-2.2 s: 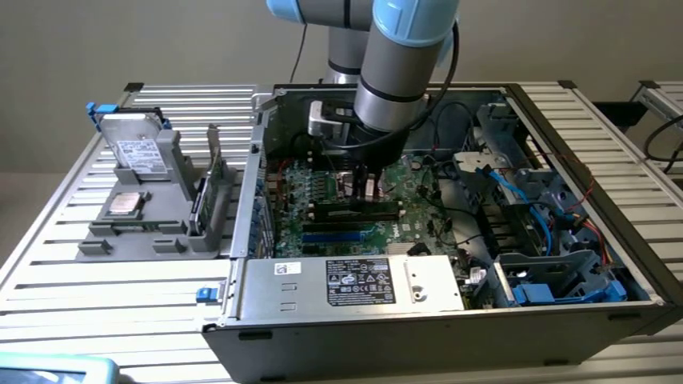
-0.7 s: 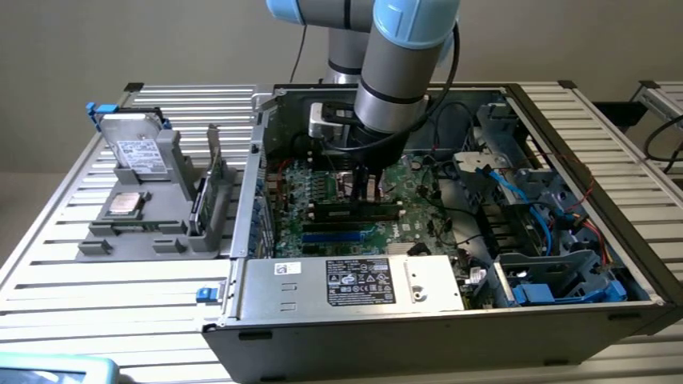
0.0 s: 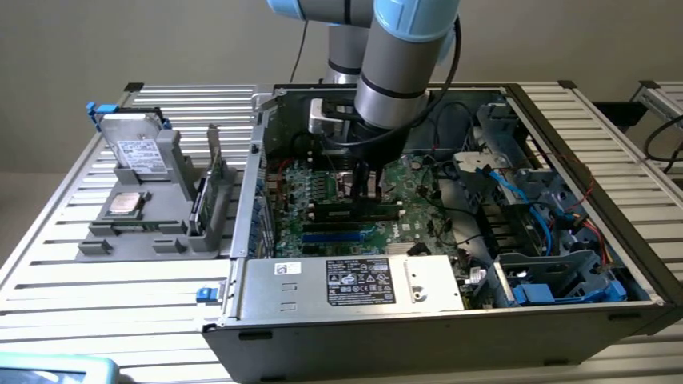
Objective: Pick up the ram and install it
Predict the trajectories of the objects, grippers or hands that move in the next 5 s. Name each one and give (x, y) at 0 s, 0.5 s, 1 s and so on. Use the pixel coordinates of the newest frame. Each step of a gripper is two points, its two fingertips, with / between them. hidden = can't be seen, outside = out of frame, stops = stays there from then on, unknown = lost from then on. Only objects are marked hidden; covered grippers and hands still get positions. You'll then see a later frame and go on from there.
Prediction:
gripper: (356, 195)/(357, 213) (357, 186)/(358, 204) (359, 182)/(359, 199) (361, 182)/(363, 200) (364, 181)/(367, 199) (365, 180)/(367, 198) (365, 180)/(368, 198) (366, 180)/(368, 198) (366, 181)/(368, 197) (367, 187)/(367, 192) (367, 189)/(367, 190)

